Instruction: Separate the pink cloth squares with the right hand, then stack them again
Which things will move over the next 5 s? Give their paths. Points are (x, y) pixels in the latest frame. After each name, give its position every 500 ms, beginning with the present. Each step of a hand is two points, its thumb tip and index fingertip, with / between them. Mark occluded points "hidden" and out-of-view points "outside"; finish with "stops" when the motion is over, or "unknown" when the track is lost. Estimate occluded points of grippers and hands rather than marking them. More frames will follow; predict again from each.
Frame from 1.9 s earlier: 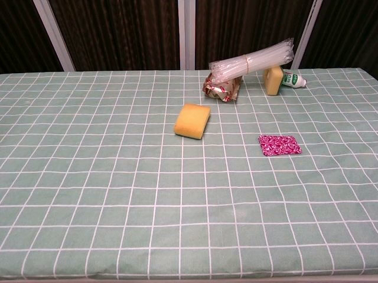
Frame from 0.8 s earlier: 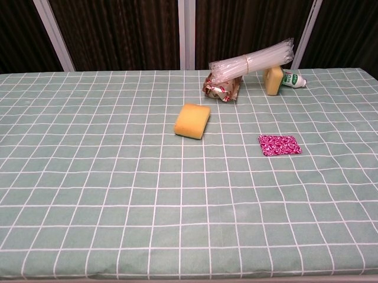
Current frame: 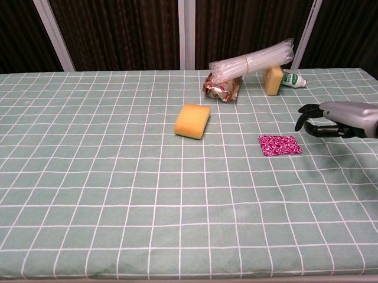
pink patterned cloth square: (280, 145) (280, 146) (286, 158) (292, 170) (295, 174) stops
pink patterned cloth square: (280, 146) (280, 146) (282, 150) (283, 153) (283, 153) (286, 156) (299, 158) (312, 158) (316, 159) stops
right robot hand: (305, 123)/(297, 130) (288, 131)/(281, 137) (288, 145)/(280, 150) (300, 156)/(290, 160) (287, 151)/(278, 155) (278, 150)/(270, 153) (296, 153)/(288, 156) (318, 151)/(309, 154) (314, 150)/(304, 154) (309, 154)/(300, 158) (307, 154)/(298, 158)

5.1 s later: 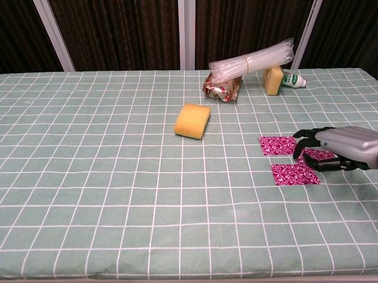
pink patterned cloth square: (316, 159) (328, 158) (332, 156) stops
pink patterned cloth square: (279, 146) (279, 146) (279, 146) (279, 146) (279, 146) (278, 144) (280, 142) (284, 139) (291, 160) (293, 171) (293, 173)
right robot hand: (304, 154)/(295, 157) (316, 159)/(307, 162) (321, 148)/(313, 149) (294, 150)/(280, 127) (289, 154)/(275, 132) (285, 155)/(273, 135) (286, 153)/(275, 133) (292, 150)/(278, 128) (300, 172)/(285, 148) (303, 184)/(287, 159) (302, 186)/(287, 161)

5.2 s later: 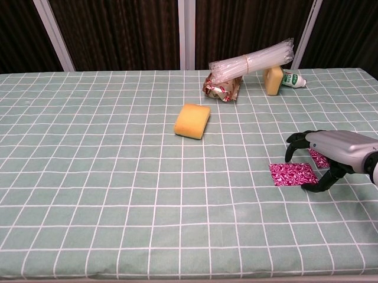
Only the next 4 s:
pink patterned cloth square: (332, 156) (332, 156) (332, 156) (332, 157) (330, 155) (320, 149) (293, 162) (289, 170) (292, 172)
right robot hand: (302, 186)/(287, 162) (318, 160)/(302, 134) (337, 166)/(322, 141) (336, 167)/(324, 144) (334, 166)/(324, 145) (325, 159)/(316, 139) (298, 172)/(289, 151) (293, 181)/(286, 159) (298, 183)/(288, 160)

